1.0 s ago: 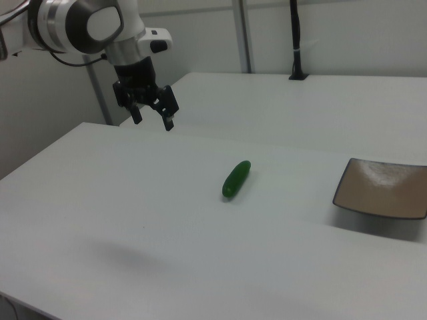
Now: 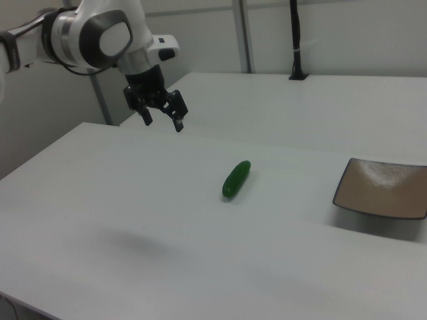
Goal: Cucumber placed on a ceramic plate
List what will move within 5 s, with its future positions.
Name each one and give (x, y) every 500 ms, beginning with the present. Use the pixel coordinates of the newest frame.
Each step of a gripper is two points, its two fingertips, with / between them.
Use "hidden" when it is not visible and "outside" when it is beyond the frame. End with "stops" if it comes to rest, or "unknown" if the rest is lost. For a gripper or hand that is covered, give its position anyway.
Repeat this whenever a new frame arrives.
green cucumber: (236, 179) (236, 179) (236, 179) (236, 179) (236, 179) (237, 178) (237, 177) (238, 175) (254, 164) (282, 163) (309, 162)
gripper: (180, 129)/(151, 124) (205, 134)/(178, 129) (226, 146)/(201, 139) (242, 157)/(218, 150) (248, 167)/(225, 161) (250, 180)/(226, 176) (246, 182)/(235, 181) (248, 179)/(236, 178) (264, 168)/(252, 166) (293, 172)/(280, 169) (319, 166)/(305, 164)

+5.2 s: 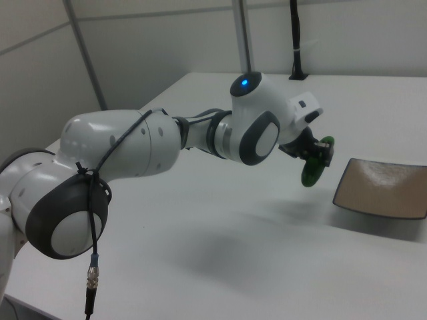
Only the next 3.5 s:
green cucumber: (318, 161) (340, 165) (363, 169) (368, 178) (373, 187) stops
gripper: (329, 163)/(315, 163) (356, 160)/(341, 160) (375, 169)/(359, 170) (377, 180)/(361, 181) (381, 180)/(357, 181) (386, 171)/(354, 174) (365, 133)/(329, 138) (244, 120)/(211, 116)

